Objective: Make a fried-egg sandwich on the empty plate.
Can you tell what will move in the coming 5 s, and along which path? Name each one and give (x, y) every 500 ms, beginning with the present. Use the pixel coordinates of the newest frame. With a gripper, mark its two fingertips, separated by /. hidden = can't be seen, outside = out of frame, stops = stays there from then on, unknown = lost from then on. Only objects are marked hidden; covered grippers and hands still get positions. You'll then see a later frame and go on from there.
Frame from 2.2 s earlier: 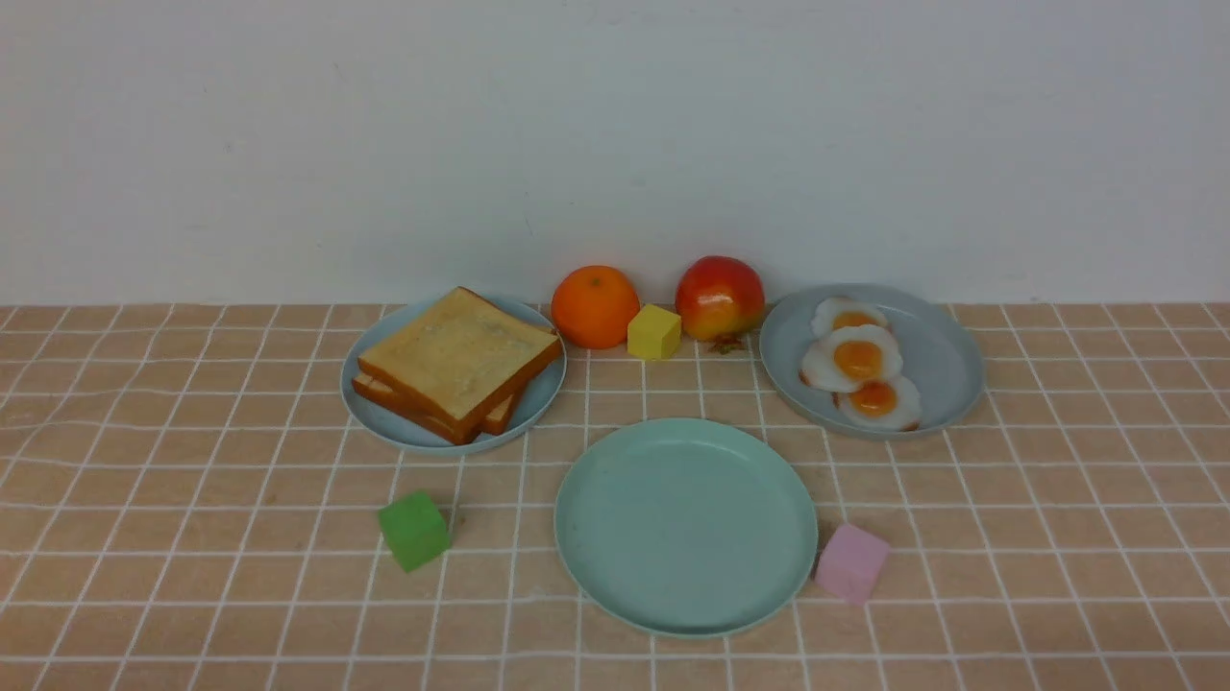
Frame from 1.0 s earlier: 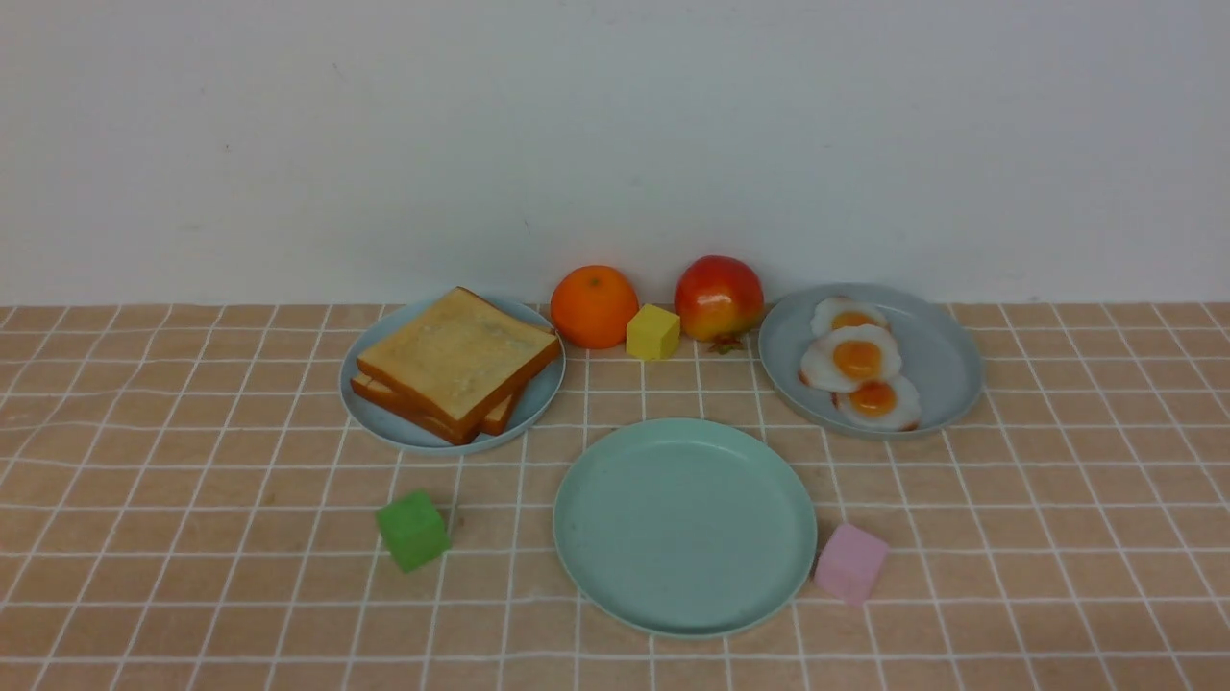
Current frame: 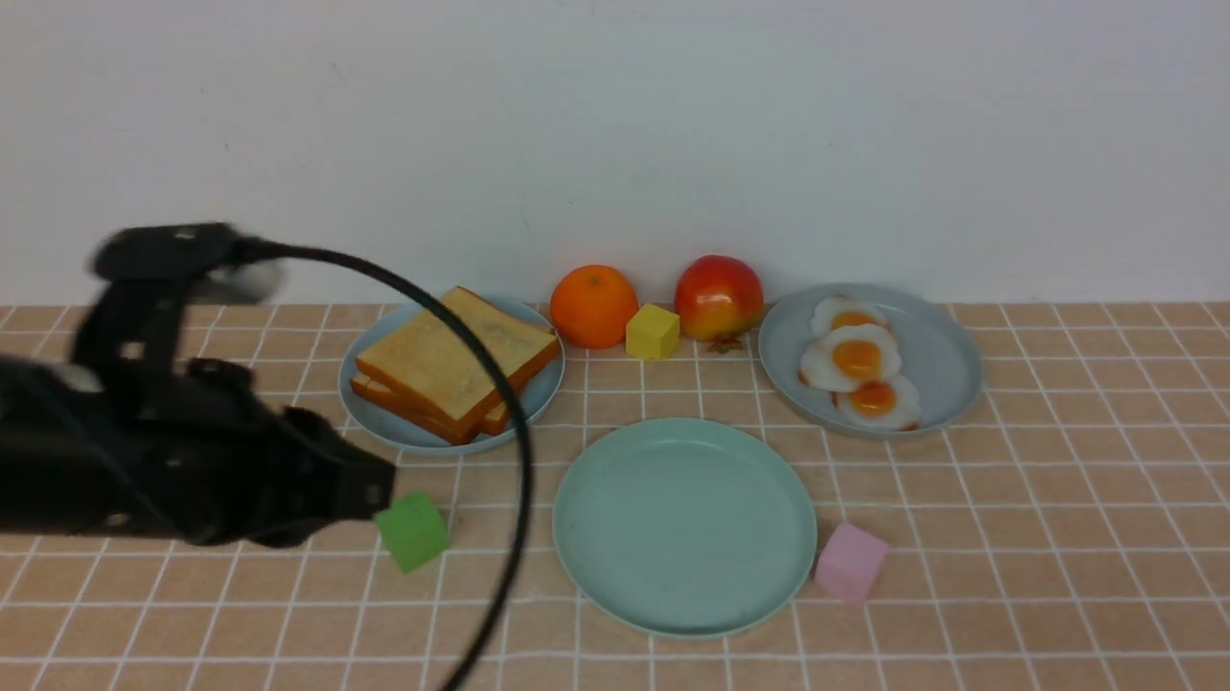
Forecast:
toast slice: (459, 357) (459, 357) (459, 357) (459, 355) (548, 391) (692, 477) (698, 528) stops
robot's left gripper: (370, 482)/(388, 485) (471, 385)/(473, 386) (454, 373)/(497, 403) (463, 395)/(490, 416) (495, 346)/(500, 350) (690, 548)/(693, 555) (680, 540)/(700, 584) (610, 369)/(646, 397) (442, 471)/(442, 471) (482, 384)/(482, 384) (482, 385)/(482, 385)
robot's right gripper: outside outside outside outside outside outside outside (1107, 472)/(1159, 463) (962, 343)/(1000, 358) (895, 340)/(926, 355) (876, 344)/(904, 361)

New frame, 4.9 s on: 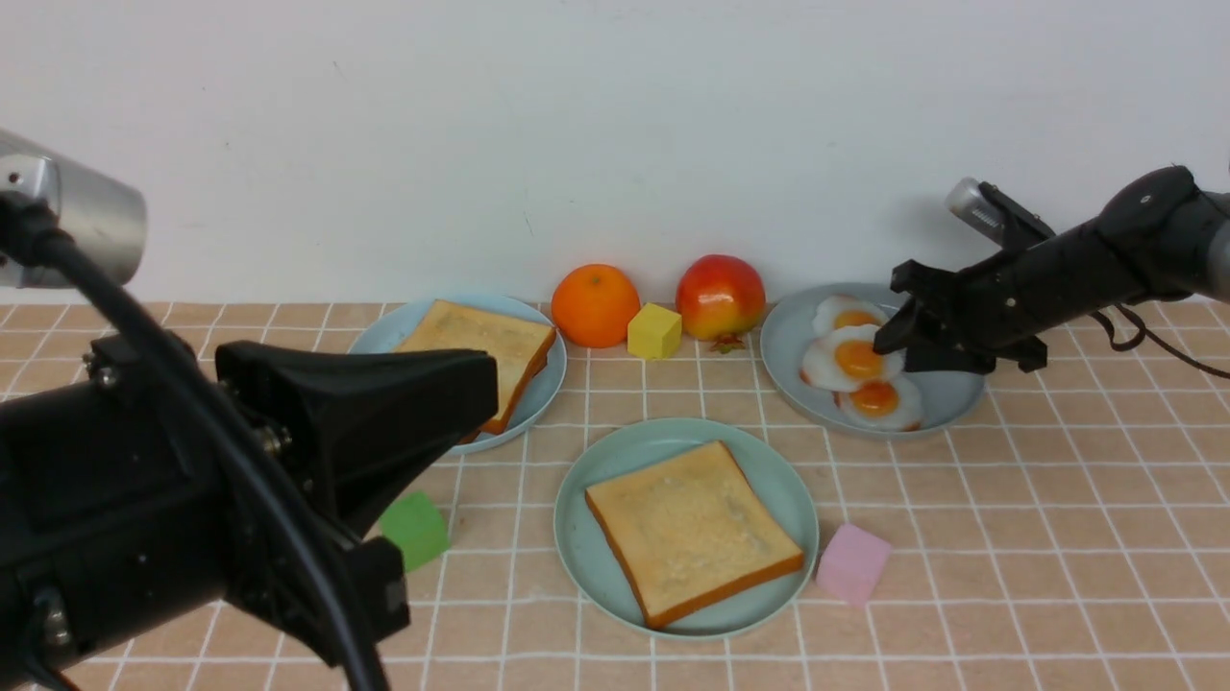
toast slice: (454, 369) (454, 369) (454, 369) (454, 369) (454, 369) (454, 369) (454, 369) (454, 369) (454, 369) (454, 369) (469, 337)
fried egg: (851, 359) (848, 357) (844, 348) (841, 335) (769, 432) (702, 483) (690, 522) stops
robot's left gripper: (482, 385)/(482, 385) (482, 385)/(482, 385) (482, 385)/(482, 385) (470, 408)/(472, 409) (427, 438)/(430, 440) (413, 457)/(418, 461) (410, 458)/(418, 464) (482, 562)/(489, 567) (482, 359)/(483, 360) (473, 365)/(527, 388) (486, 391)/(521, 408)
robot's right gripper: (878, 344)/(907, 360) (873, 344)/(900, 360) (882, 346)/(890, 351) (898, 282)/(906, 286) (787, 429)/(796, 431) (729, 461)/(737, 465) (725, 488)/(765, 506) (1038, 402)/(1043, 402) outside outside outside

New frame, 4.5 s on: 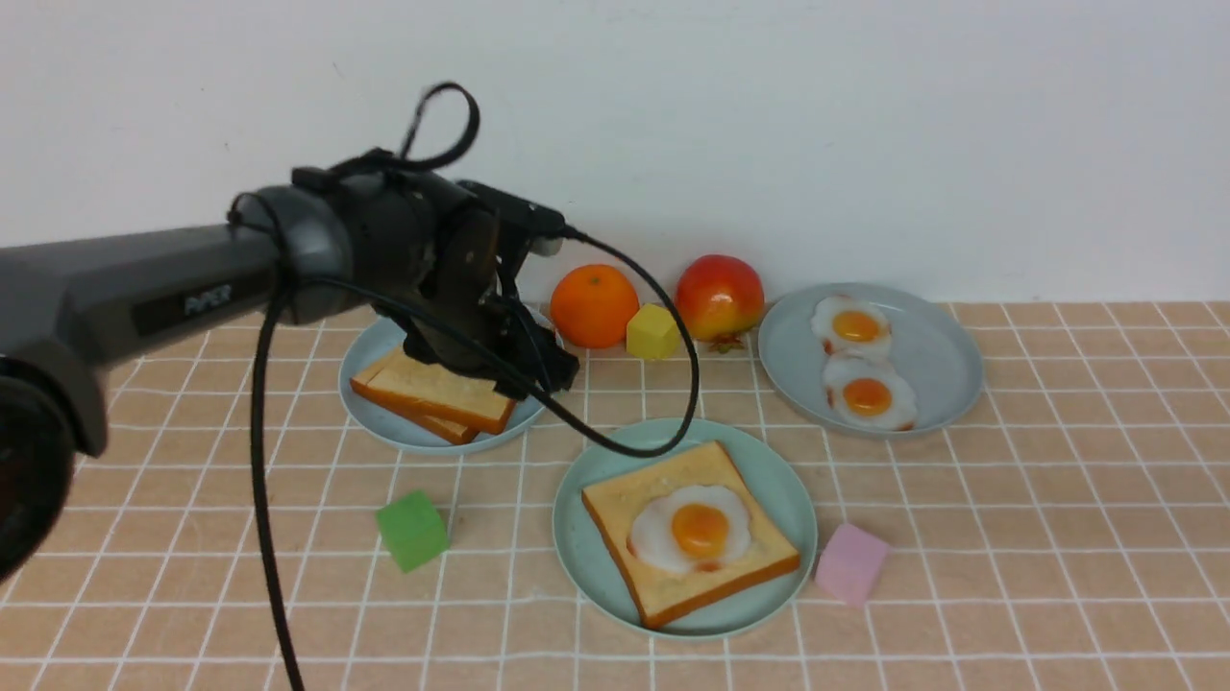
toast slice: (454, 369) (469, 337) (484, 305) (500, 273) (653, 449) (685, 493) stops
robot's left gripper: (473, 365)/(527, 388) (486, 391)/(521, 408) (500, 394)/(501, 394) (542, 311)/(543, 311) (661, 516)/(662, 517) (679, 545)/(681, 549) (675, 518)/(704, 569) (541, 266)/(541, 266) (175, 550)/(175, 550) (227, 635)/(227, 635) (230, 640)/(230, 640)

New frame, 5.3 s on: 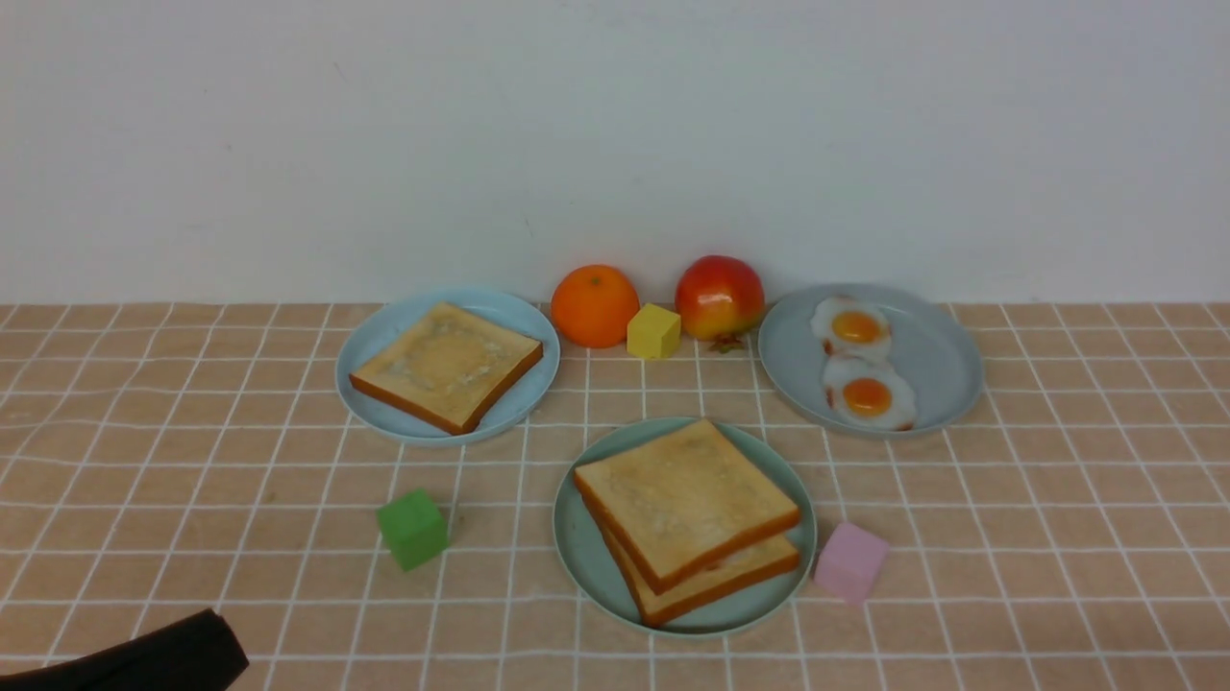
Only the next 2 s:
robot's left gripper: (232, 643)/(232, 643) (237, 652)/(238, 654) (225, 635)/(227, 638) outside outside

